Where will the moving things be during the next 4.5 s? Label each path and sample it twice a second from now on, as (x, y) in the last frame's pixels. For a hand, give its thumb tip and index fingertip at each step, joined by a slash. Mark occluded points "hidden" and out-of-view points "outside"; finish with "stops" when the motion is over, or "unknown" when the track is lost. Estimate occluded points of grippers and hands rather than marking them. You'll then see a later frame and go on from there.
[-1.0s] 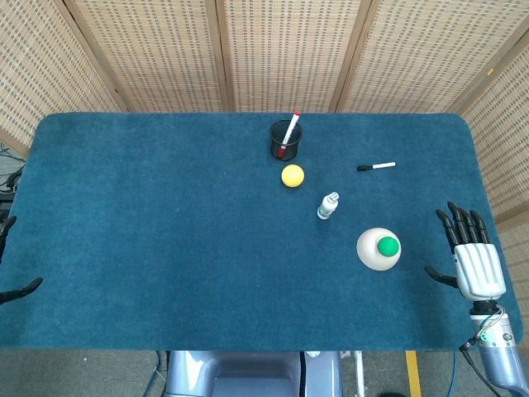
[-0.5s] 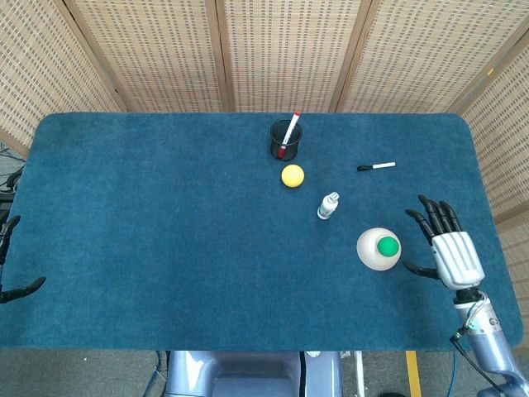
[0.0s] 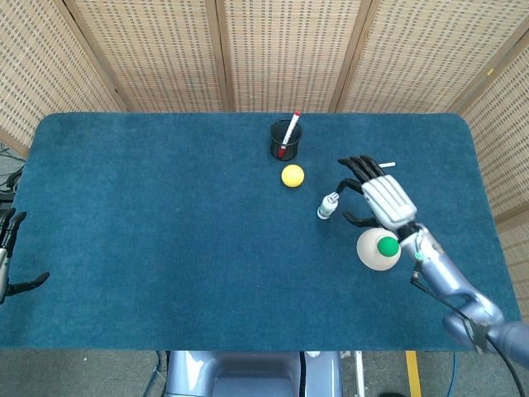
small white bottle cap: (334, 196) (334, 196) (334, 196) (334, 196) (334, 196) (333, 195) (333, 193) (313, 198) (297, 206) (292, 204)
left robot hand: (50, 273)/(26, 213) (50, 270)/(27, 210) (52, 270)/(31, 209) (53, 270)/(31, 209) (53, 269)/(31, 209) (53, 269)/(31, 209) (54, 269)/(32, 209) (54, 273)/(34, 212) stops
right robot hand: (344, 214)/(337, 193) (336, 202)/(329, 184) (336, 204)/(328, 187) (334, 202)/(326, 187) (333, 201)/(328, 189) (333, 199)/(329, 190) (334, 198)/(329, 189) (314, 203)/(308, 194) (301, 211)/(293, 197) (319, 215)/(304, 187)

